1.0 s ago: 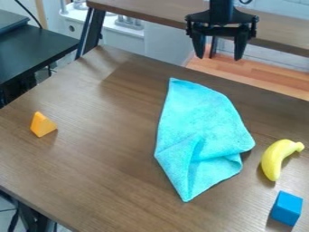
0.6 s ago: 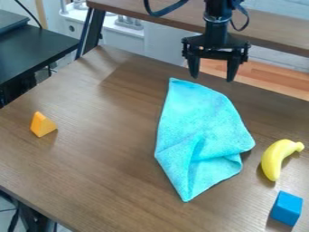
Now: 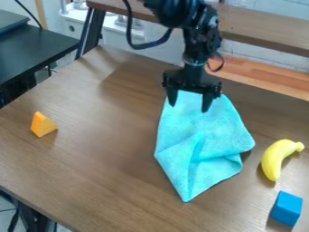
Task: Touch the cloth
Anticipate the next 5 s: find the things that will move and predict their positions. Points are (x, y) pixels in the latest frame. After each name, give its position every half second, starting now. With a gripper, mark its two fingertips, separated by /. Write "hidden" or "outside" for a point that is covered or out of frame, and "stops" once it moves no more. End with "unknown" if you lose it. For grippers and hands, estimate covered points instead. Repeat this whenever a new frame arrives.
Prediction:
turquoise cloth: (198, 138) (198, 138) (197, 155) (185, 173) (184, 164) (191, 134) (189, 128) (185, 153) (188, 155) (191, 157) (191, 139)
black robot gripper: (172, 106)/(204, 112) (165, 121)/(195, 126) (159, 138)/(190, 143) (147, 152)/(179, 159) (146, 147)/(177, 151) (154, 125)/(183, 126) (152, 121)/(180, 122) (145, 141)/(176, 144) (148, 142)/(180, 145) (151, 144)/(183, 146) (154, 128)/(183, 130)

